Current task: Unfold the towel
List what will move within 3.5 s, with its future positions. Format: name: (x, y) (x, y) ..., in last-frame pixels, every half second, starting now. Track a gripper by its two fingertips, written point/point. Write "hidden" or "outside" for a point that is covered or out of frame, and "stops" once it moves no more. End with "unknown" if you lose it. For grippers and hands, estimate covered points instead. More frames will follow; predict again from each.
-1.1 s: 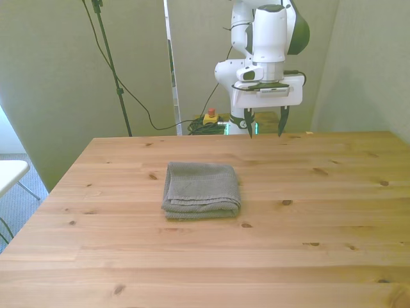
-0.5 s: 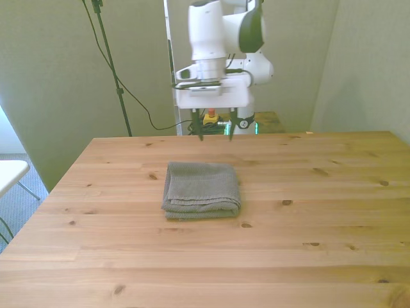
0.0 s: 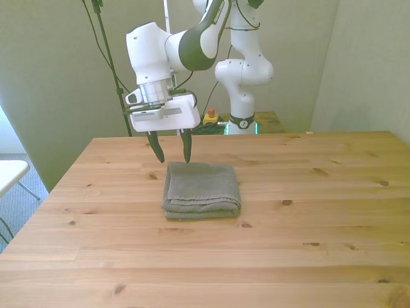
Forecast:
gray towel: (202, 190) (202, 190) (202, 190) (202, 189) (205, 188) (221, 183) (241, 181) (253, 182)
gripper: (164, 159)/(187, 160) (166, 164)/(188, 164) (167, 169)/(185, 168) (172, 170)/(180, 170) (182, 160)/(184, 160) (242, 131)/(242, 131) (282, 132)/(282, 132) (288, 138)/(293, 133)

